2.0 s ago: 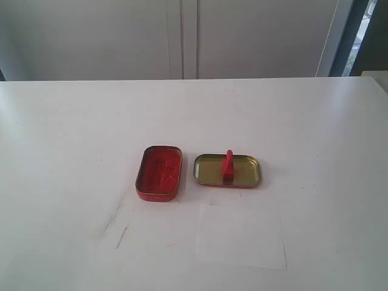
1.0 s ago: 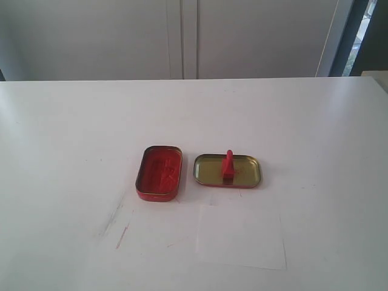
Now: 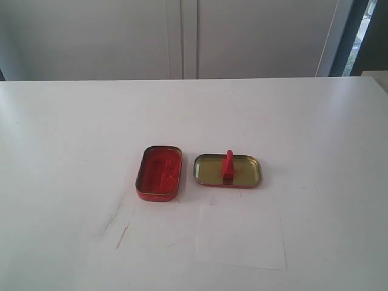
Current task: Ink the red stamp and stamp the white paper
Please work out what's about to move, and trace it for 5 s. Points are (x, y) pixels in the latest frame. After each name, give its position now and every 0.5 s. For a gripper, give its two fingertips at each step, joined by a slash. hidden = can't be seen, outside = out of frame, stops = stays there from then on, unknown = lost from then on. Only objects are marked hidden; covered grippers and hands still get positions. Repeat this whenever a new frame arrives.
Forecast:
robot's right gripper: outside outside outside outside outside outside outside outside (347, 132)/(348, 132) (295, 124)/(295, 124) (253, 133)/(253, 133)

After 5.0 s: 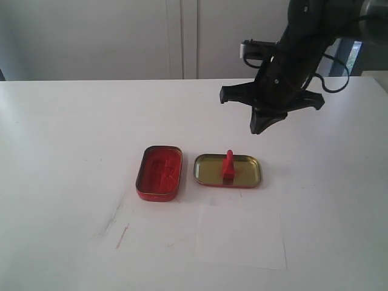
red stamp: (229, 166) (229, 166) (229, 166) (229, 166) (229, 166) (230, 166) (230, 167) (231, 167) (233, 161) (233, 152) (228, 148)
robot's right gripper: (253, 133)/(253, 133) (232, 148)/(232, 148) (223, 154)/(241, 156) (221, 164)/(239, 166) (220, 166)/(238, 167) (222, 168)/(236, 170) (224, 169)/(234, 170) (224, 169)/(234, 170) (225, 161)/(236, 162) (226, 157)/(236, 158) (220, 148)/(231, 147)

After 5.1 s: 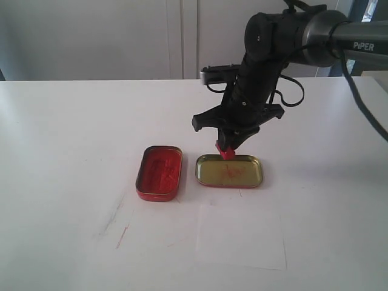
red stamp: (227, 148) (193, 142) (169, 151) (162, 160) (162, 170) (162, 173) stops
robot's right gripper: (220, 150)/(230, 149) (188, 148)/(194, 142) (167, 152)/(172, 145) (160, 171)/(163, 163) (162, 181)/(165, 172) (158, 186)/(162, 178) (158, 191)/(161, 183) (158, 194)/(161, 186) (159, 198)/(162, 190) (158, 194)/(162, 186) (158, 190)/(162, 182)

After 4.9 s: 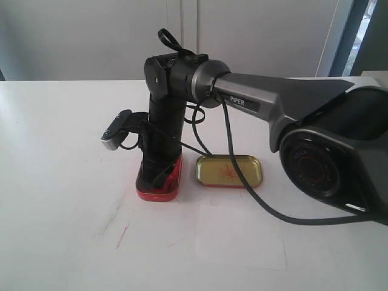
red stamp: (162, 175) (166, 173) (165, 165) (164, 162) (162, 160) (163, 158) (163, 158) (168, 155) (192, 137) (233, 143) (262, 170)
red ink pad tin: (159, 173) (164, 172) (164, 166) (162, 164) (161, 162) (161, 167) stops
robot's right gripper: (158, 191)/(162, 183) (161, 188)/(165, 180) (160, 179)/(164, 171) (159, 176)/(163, 168) (158, 173)/(162, 165) (158, 168)/(162, 160) (158, 169)/(162, 161) (160, 166)/(165, 159) (185, 139)/(192, 134) (229, 146)/(236, 142) (258, 176)/(266, 171)

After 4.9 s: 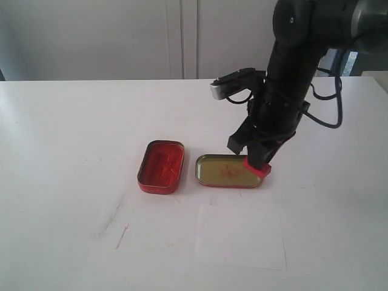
red stamp: (258, 162) (279, 201) (261, 216) (250, 220) (245, 228) (243, 228) (243, 225) (244, 226) (245, 230) stops
robot's right gripper: (252, 168)/(260, 163) (273, 208)/(282, 202) (233, 225)/(240, 216) (235, 232)/(241, 222) (238, 232)/(245, 224) (235, 234)/(243, 226) (234, 231)/(242, 224) (238, 230)/(246, 223) (240, 240)/(248, 233) (240, 243)/(248, 236) (240, 244)/(248, 237)

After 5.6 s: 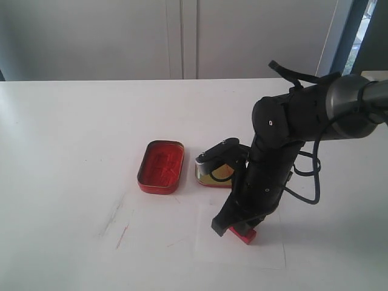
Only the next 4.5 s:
red stamp: (244, 230) (244, 230) (245, 230) (247, 232) (249, 222) (249, 218) (248, 220) (253, 213) (267, 198) (283, 180)
robot's right gripper: (241, 245)/(249, 238) (239, 239)/(247, 232) (240, 238)/(248, 232) (241, 237)/(250, 230) (242, 224)/(251, 217) (242, 225)/(251, 218) (243, 227)/(252, 220) (246, 221)/(256, 217) (252, 196)/(262, 195) (270, 170)/(279, 172)

